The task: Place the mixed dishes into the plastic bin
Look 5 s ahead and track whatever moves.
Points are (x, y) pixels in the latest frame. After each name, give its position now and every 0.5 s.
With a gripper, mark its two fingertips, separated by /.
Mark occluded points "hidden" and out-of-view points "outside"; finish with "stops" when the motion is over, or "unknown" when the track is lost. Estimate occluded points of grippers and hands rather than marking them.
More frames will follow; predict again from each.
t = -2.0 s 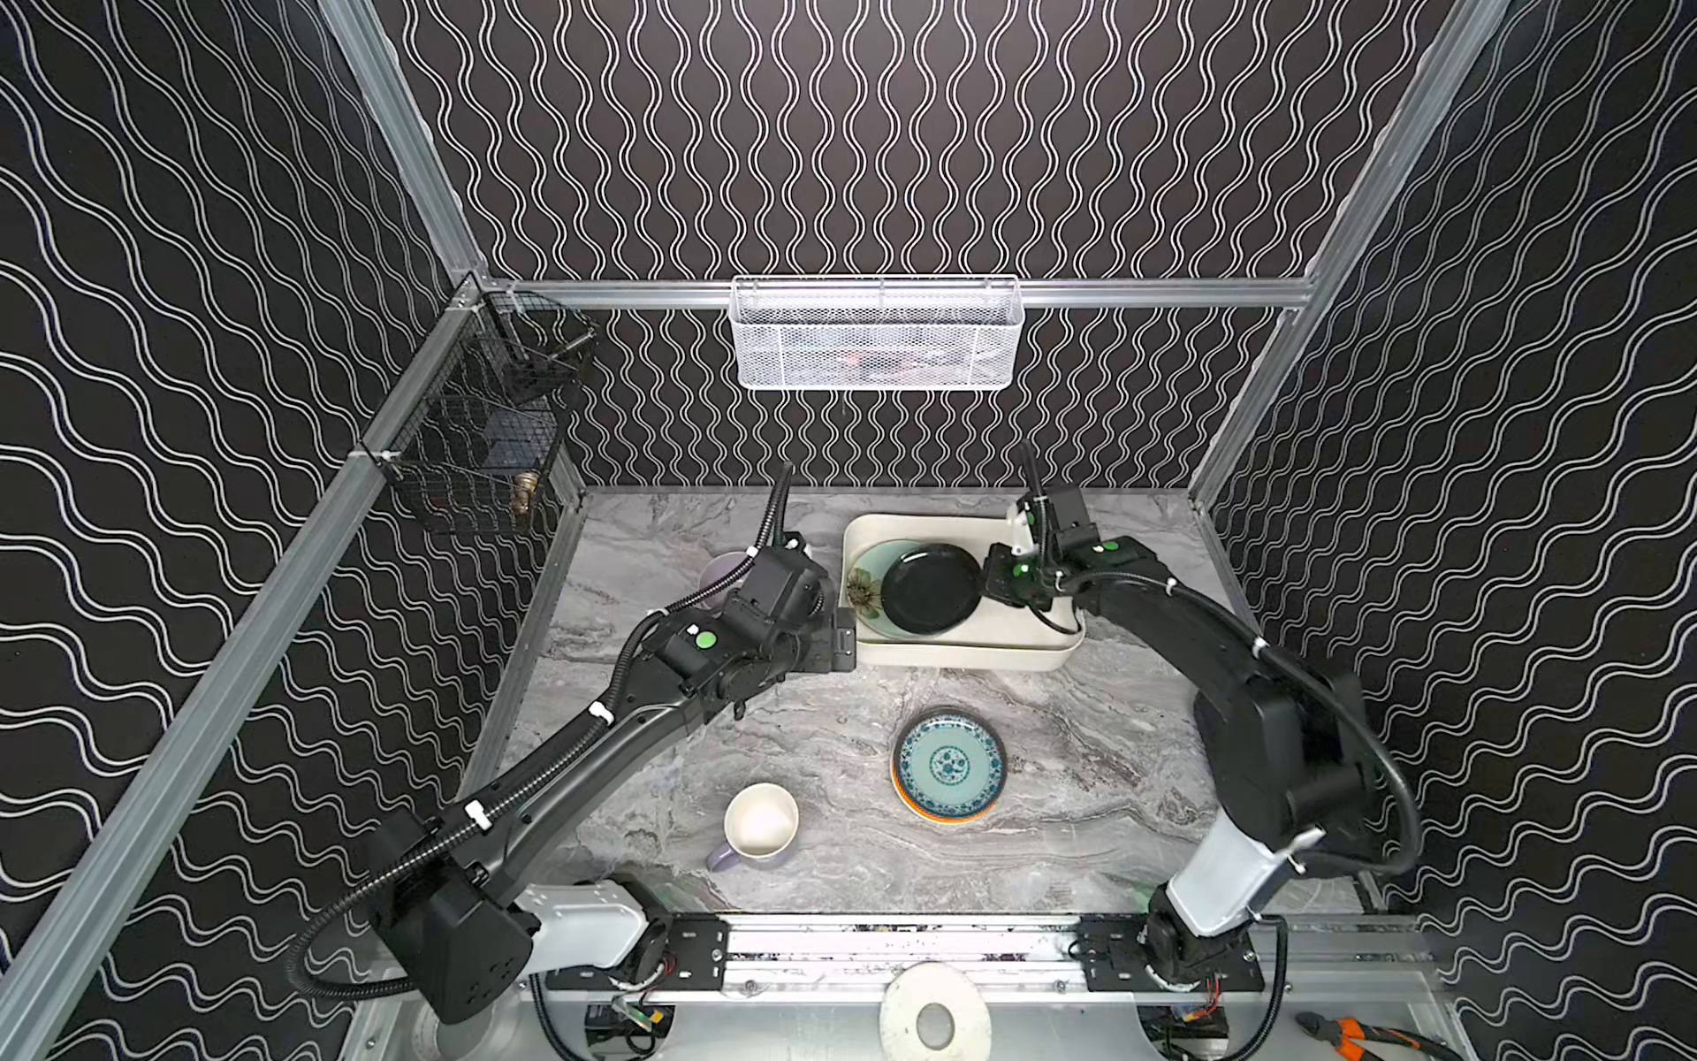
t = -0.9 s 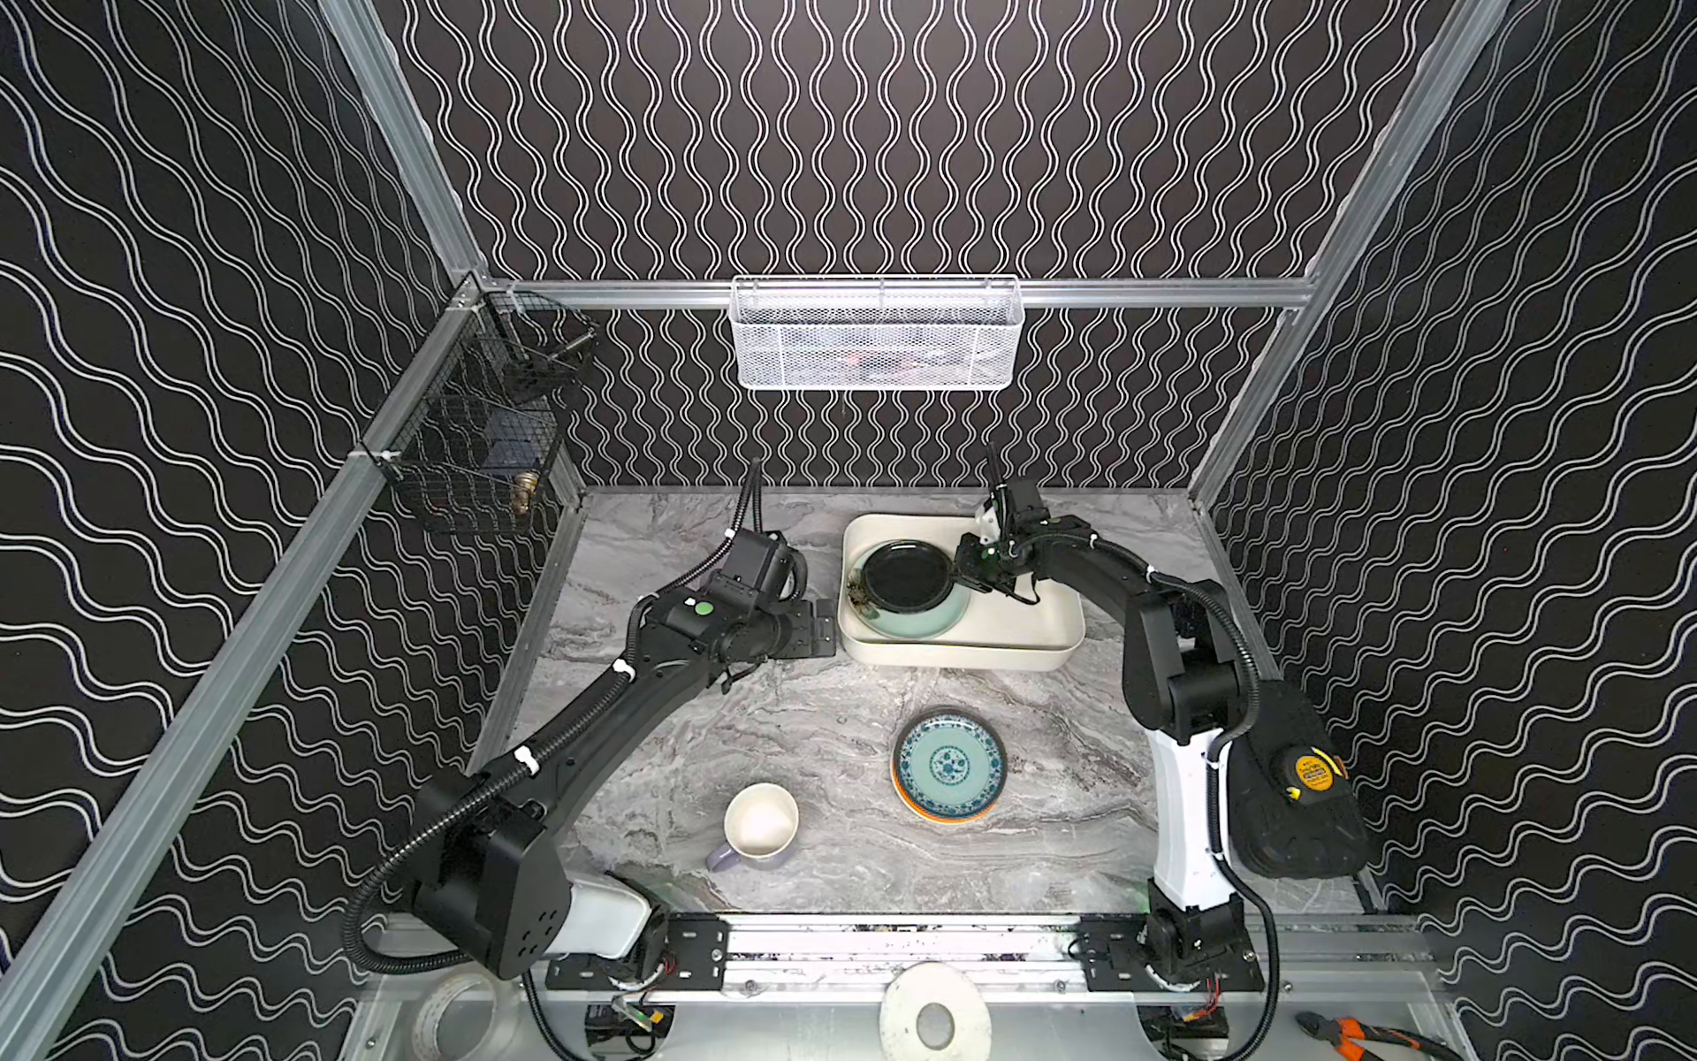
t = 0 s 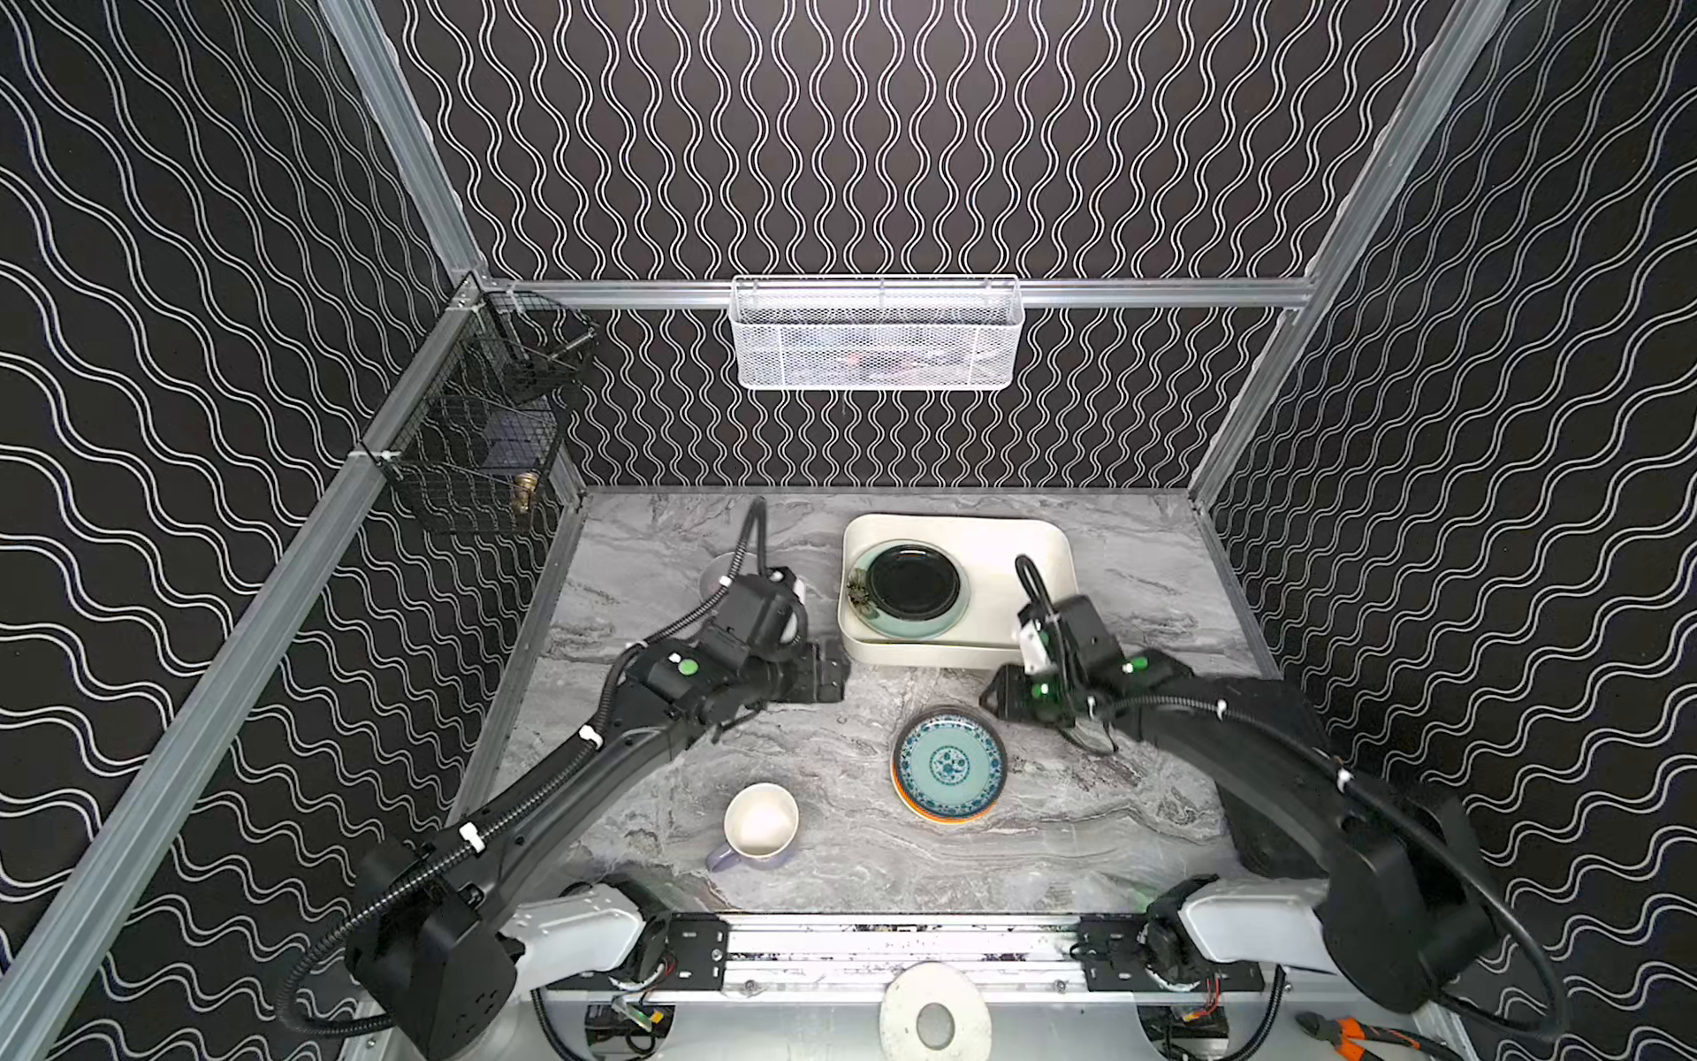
teal patterned plate: (949, 764) (949, 764) (949, 764) (949, 758) (954, 741) (951, 682) (942, 594) (916, 576) stops
robot's left gripper: (784, 668)/(849, 668) (833, 732)/(902, 746) (838, 732)/(907, 748) (836, 730)/(905, 746) (830, 722)/(901, 737) (816, 709)/(889, 723) (814, 691)/(885, 704) (805, 670)/(873, 673) stops
robot's right gripper: (983, 700)/(1003, 703) (1003, 757)/(1021, 759) (1001, 754)/(1014, 756) (1001, 750)/(1002, 750) (1006, 733)/(1008, 733) (1007, 676)/(1008, 676) (995, 582)/(996, 582) (961, 570)/(962, 571) (954, 572)/(966, 576) (943, 571)/(955, 575) (964, 561)/(985, 567)

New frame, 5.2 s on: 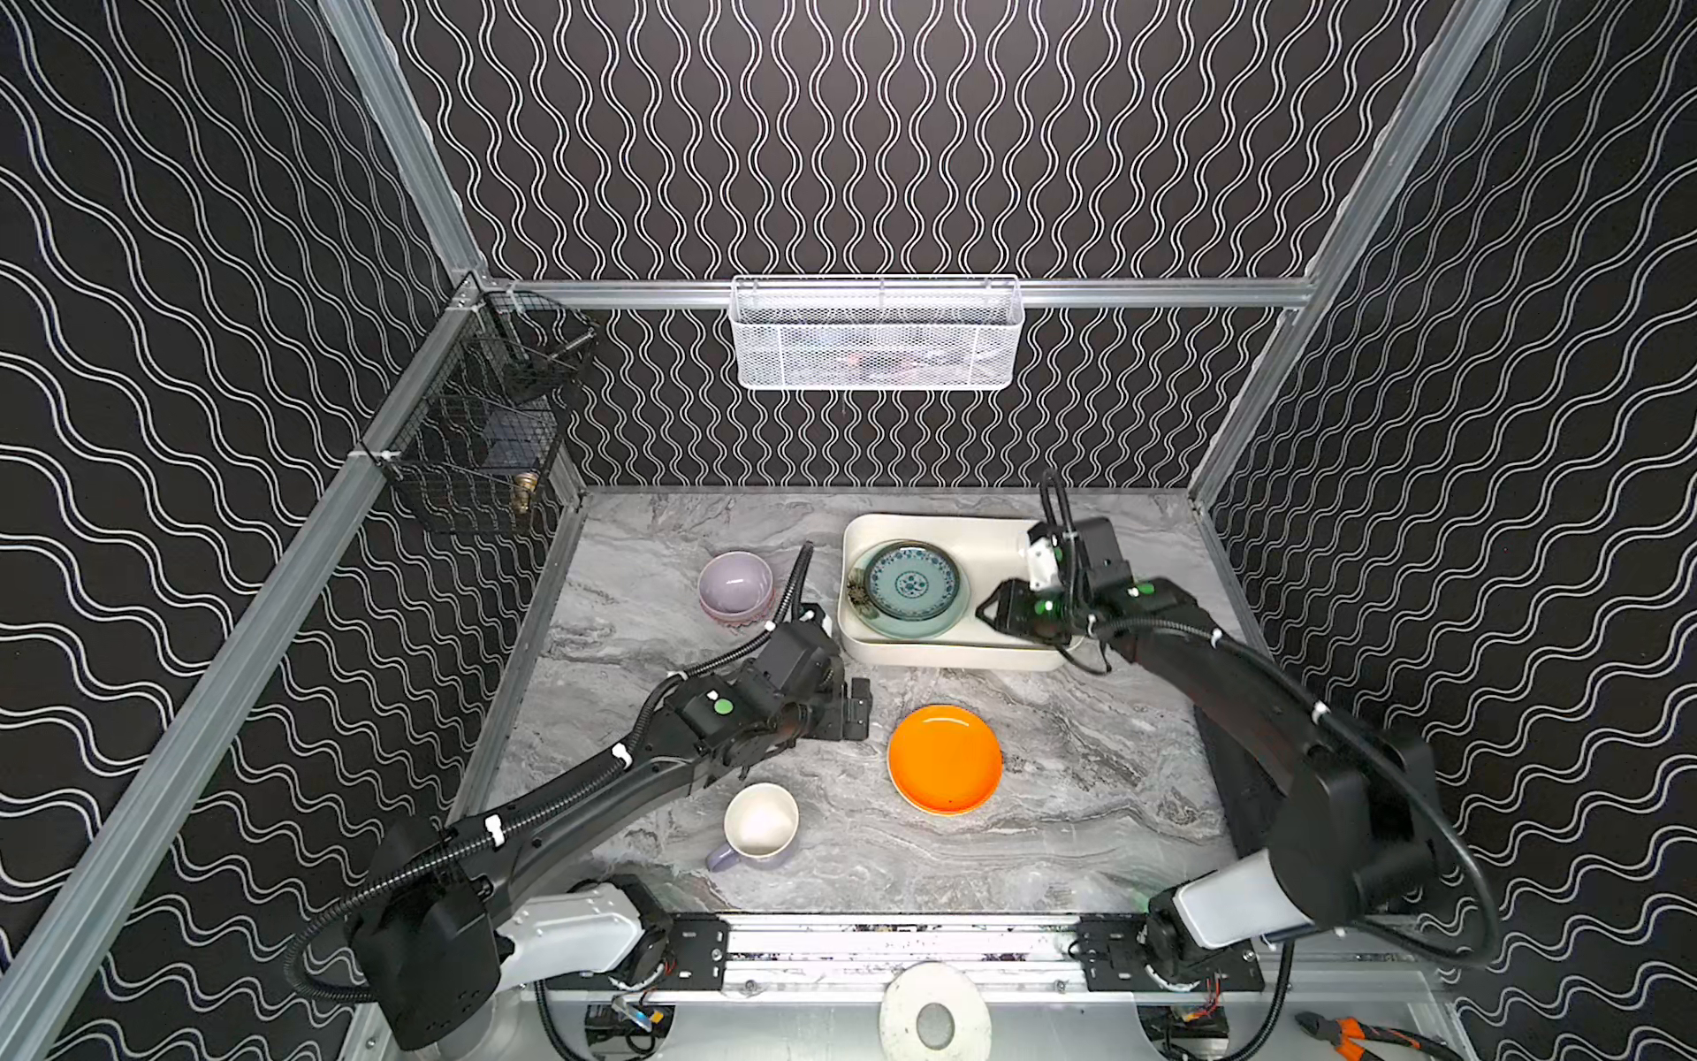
orange plate: (944, 761) (944, 761) (944, 761) (944, 759) (944, 753) (941, 729) (931, 654) (919, 576) (917, 562) (913, 570) (909, 578)
robot's left gripper: (805, 697)/(871, 702) (847, 770)/(915, 790) (852, 789)/(923, 813) (853, 781)/(924, 805) (850, 777)/(921, 802) (833, 752)/(906, 770) (816, 698)/(889, 709) (793, 650)/(866, 655) (785, 646)/(852, 645) stops
robot's right gripper: (978, 614)/(999, 618) (1006, 724)/(1026, 726) (995, 750)/(1010, 752) (994, 756)/(1005, 757) (997, 744)/(998, 744) (994, 724)/(995, 725) (986, 644)/(987, 644) (964, 561)/(964, 562) (964, 561)/(965, 562) (957, 565)/(961, 567) (945, 570)/(960, 575)

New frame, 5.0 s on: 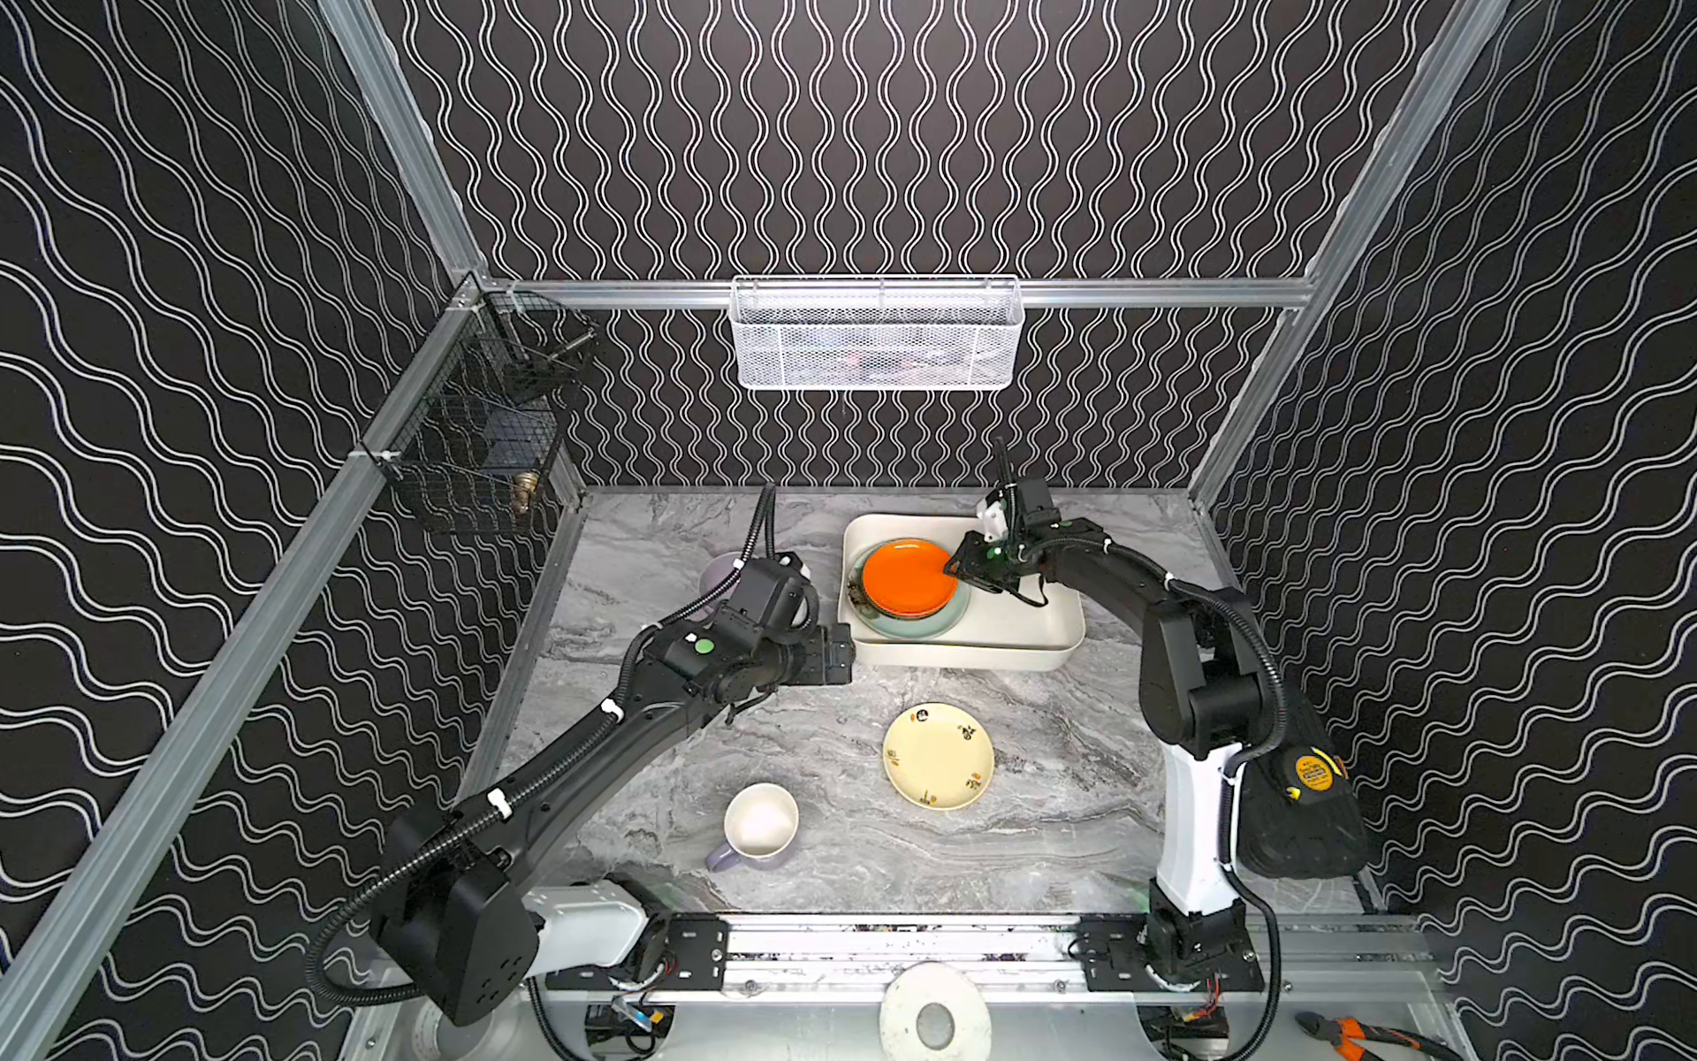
cream plate with small motifs: (939, 756) (939, 756) (939, 756) (939, 756) (939, 752) (937, 711) (929, 632) (916, 588) (907, 575) stops
robot's left gripper: (786, 651)/(852, 650) (784, 656)/(850, 654) (807, 708)/(873, 713) (838, 782)/(908, 801) (839, 770)/(910, 787) (820, 738)/(893, 751) (786, 695)/(858, 700) (749, 681)/(815, 674) stops
robot's right gripper: (945, 569)/(959, 574) (953, 575)/(972, 580) (981, 682)/(1001, 684) (991, 758)/(1008, 761) (986, 761)/(992, 762) (987, 712)/(989, 712) (980, 605)/(981, 605) (954, 554)/(955, 554) (949, 569)/(966, 574) stops

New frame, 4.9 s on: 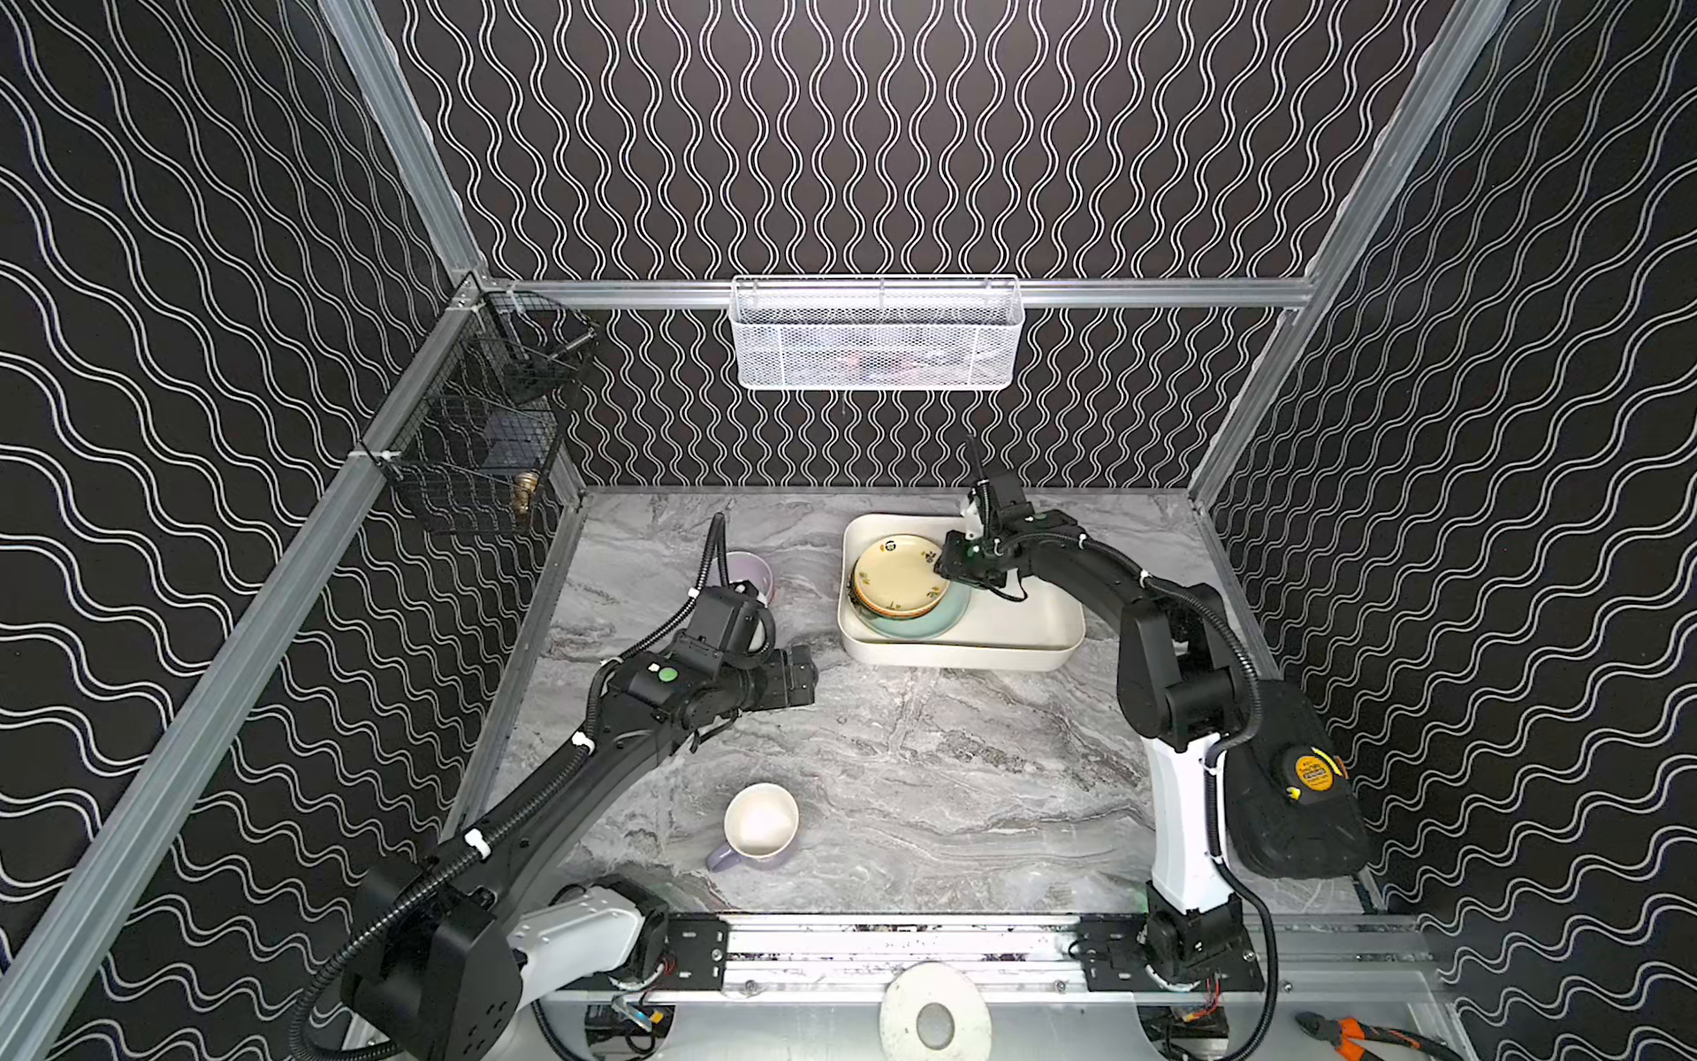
lavender mug with white interior: (758, 825) (758, 825) (762, 834) (764, 844) (766, 845) (793, 838) (901, 775) (923, 764) (922, 753) (942, 700) (1000, 604)
robot's left gripper: (750, 682)/(814, 673) (724, 724)/(790, 711) (729, 795)/(790, 783) (739, 799)/(796, 786) (709, 833)/(765, 817) (765, 820)/(794, 815) (875, 753)/(902, 754) (859, 731)/(918, 735) (758, 735)/(828, 728) (750, 735)/(819, 729) (757, 712)/(826, 707)
robot's right gripper: (936, 568)/(953, 571) (957, 603)/(985, 606) (960, 683)/(989, 681) (969, 697)/(998, 695) (970, 700)/(999, 697) (973, 705)/(1002, 701) (985, 718)/(1015, 714) (960, 742)/(990, 736) (939, 750)/(955, 746) (960, 697)/(964, 696) (1036, 575)/(1039, 575)

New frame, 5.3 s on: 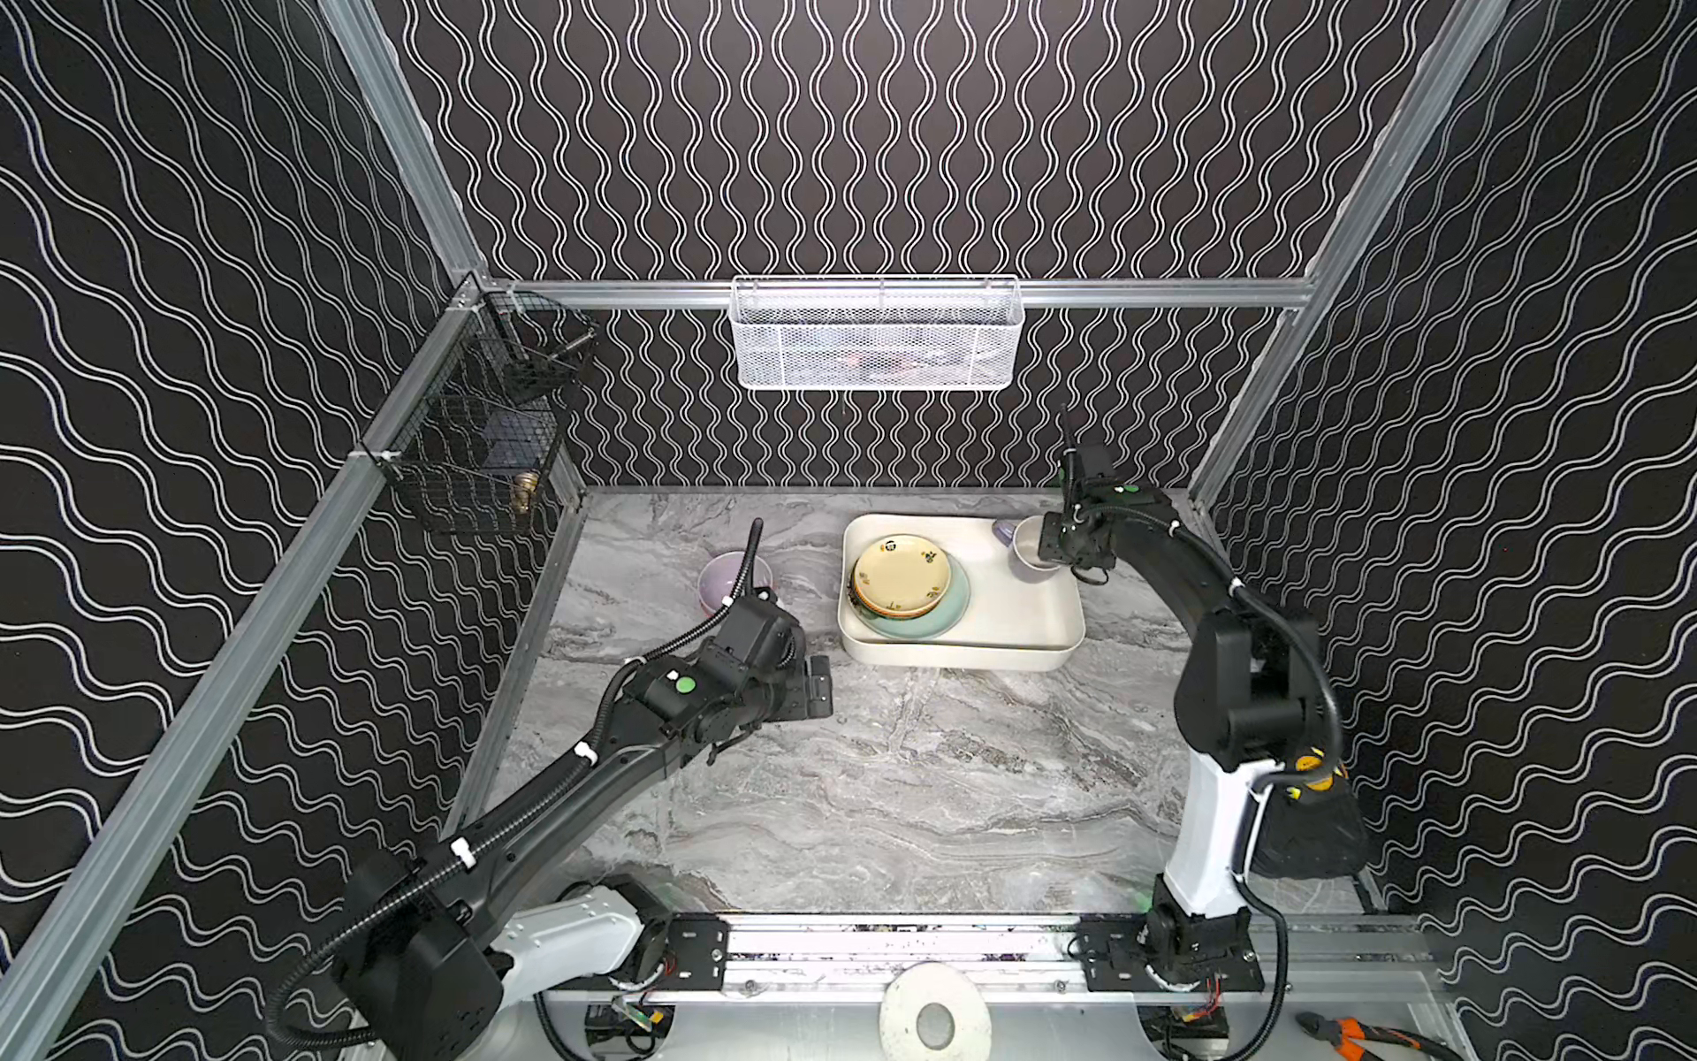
lavender bowl: (734, 586) (734, 586) (734, 586) (734, 586) (734, 586) (734, 586) (742, 592) (762, 605) (782, 618) (793, 631) (796, 634)
red patterned bowl: hidden hidden hidden (737, 594) (737, 594) (737, 594) (744, 599) (763, 612) (782, 626) (795, 637) (798, 639)
robot's left gripper: (761, 688)/(828, 682) (749, 680)/(813, 668) (747, 680)/(810, 667) (704, 639)/(765, 615) (688, 626)/(739, 595) (698, 612)/(737, 588) (711, 625)/(737, 609) (732, 630)/(748, 622) (747, 647)/(763, 640) (761, 666)/(777, 659) (740, 672)/(787, 654)
robot's right gripper: (1063, 551)/(1066, 551) (1046, 551)/(1049, 552) (1041, 530)/(1066, 534) (996, 582)/(1029, 584) (974, 665)/(1006, 664) (976, 669)/(1008, 667) (976, 671)/(1008, 669) (982, 674)/(1014, 672) (986, 677)/(1018, 675) (990, 685)/(1021, 684) (934, 683)/(963, 678)

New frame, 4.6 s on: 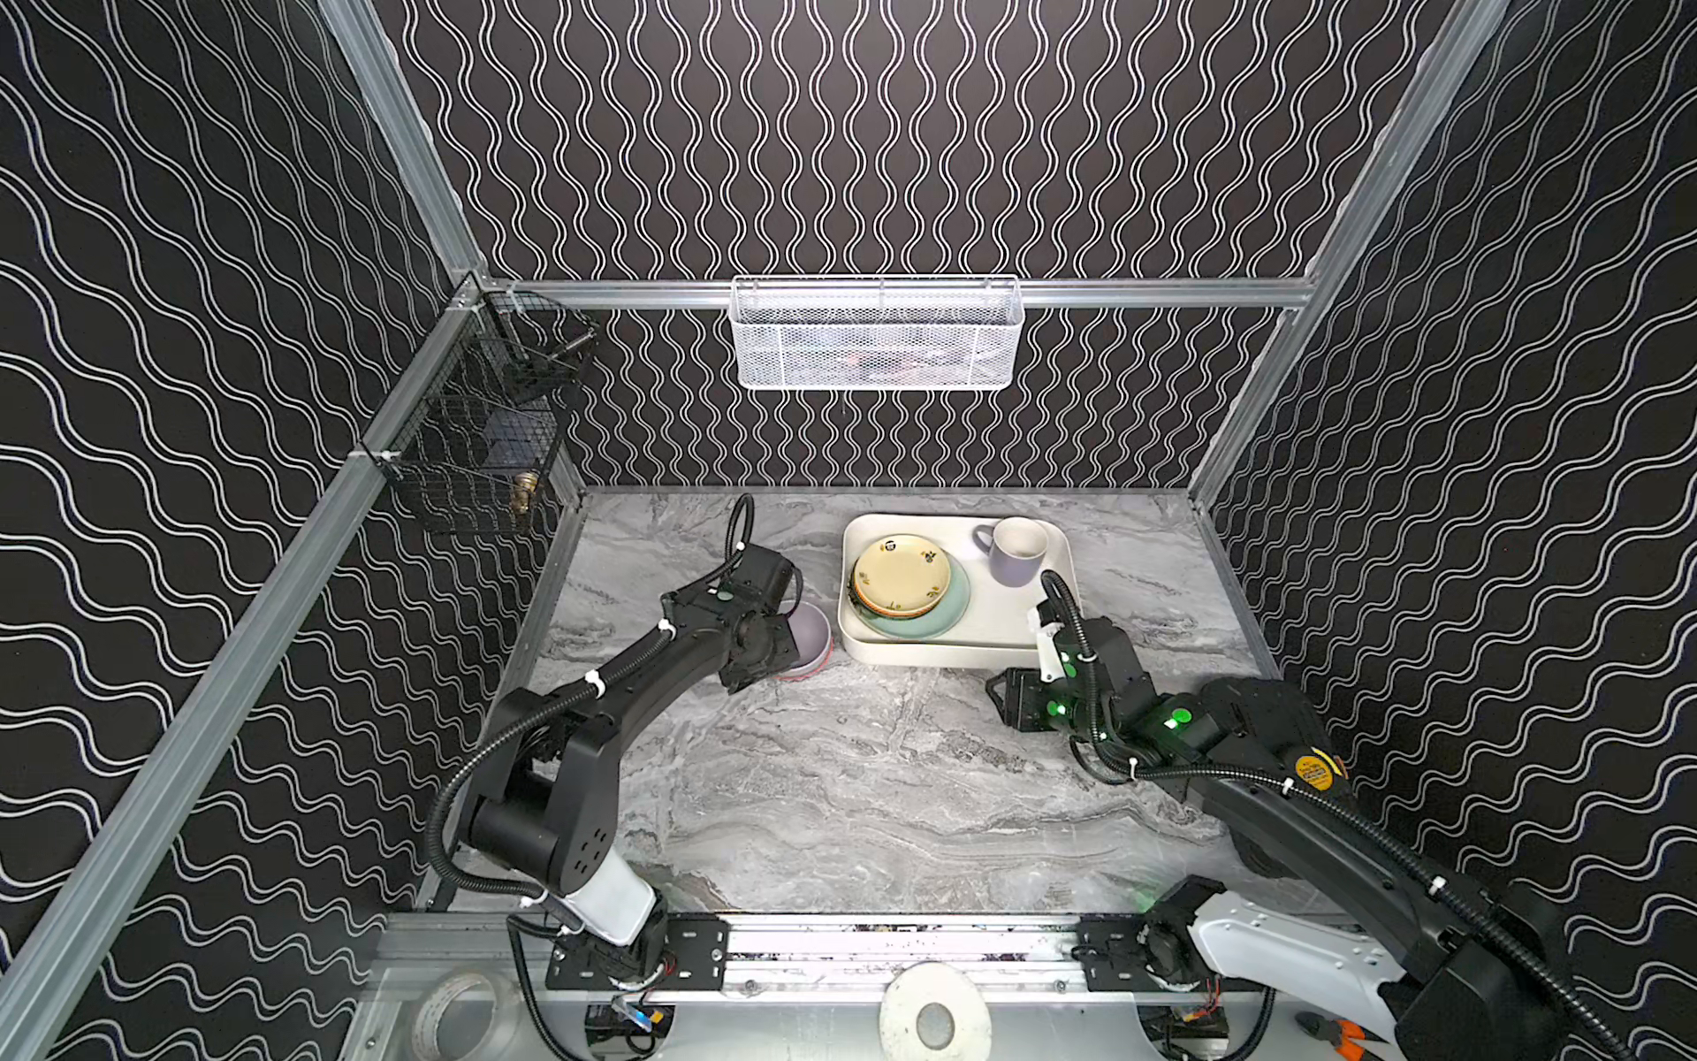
lavender bowl: (796, 634) (796, 634) (796, 634) (791, 634) (793, 632) (799, 623) (839, 593) (967, 570) (1015, 606) stops
robot's left gripper: (762, 665)/(778, 659) (732, 674)/(778, 656) (718, 694)/(763, 676) (705, 703)/(765, 676) (705, 705)/(764, 676) (706, 701)/(764, 673) (705, 687)/(764, 659) (713, 682)/(771, 653) (721, 677)/(777, 650) (724, 685)/(780, 659) (732, 671)/(786, 646)
robot's right gripper: (988, 686)/(1019, 684) (911, 671)/(941, 664) (835, 631)/(862, 622) (810, 620)/(832, 611) (822, 620)/(828, 618) (833, 613)/(835, 613) (865, 577)/(867, 577) (1017, 574)/(1019, 574) (1057, 609)/(1059, 610) (1052, 621)/(1055, 622) (1040, 599)/(1065, 604)

